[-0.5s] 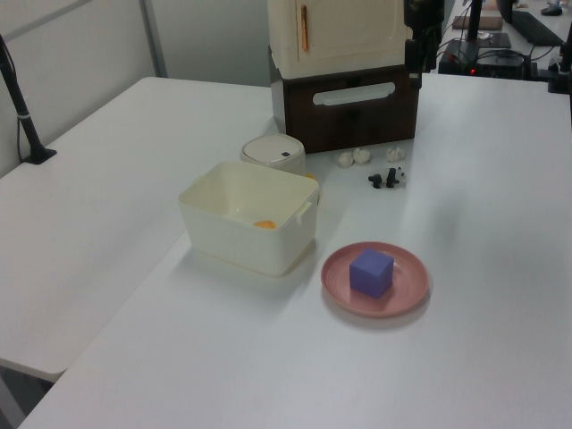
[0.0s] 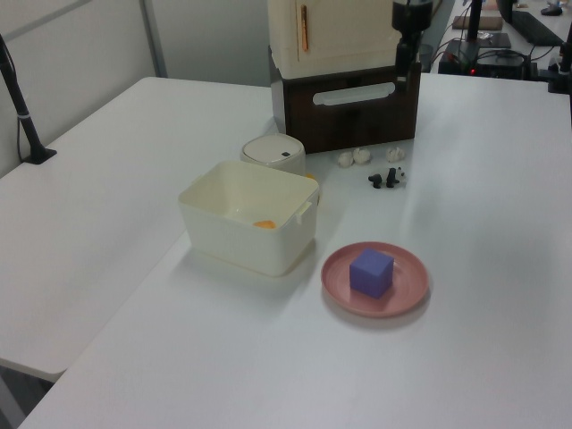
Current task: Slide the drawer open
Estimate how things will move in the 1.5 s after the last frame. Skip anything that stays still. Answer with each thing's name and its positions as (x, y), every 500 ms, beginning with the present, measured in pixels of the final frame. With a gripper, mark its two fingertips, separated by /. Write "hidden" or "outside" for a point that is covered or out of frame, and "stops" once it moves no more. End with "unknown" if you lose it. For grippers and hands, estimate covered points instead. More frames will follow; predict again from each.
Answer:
gripper: (410, 70)/(403, 89) (385, 71)/(379, 91) (374, 86)/(368, 105) (375, 101)/(373, 112)

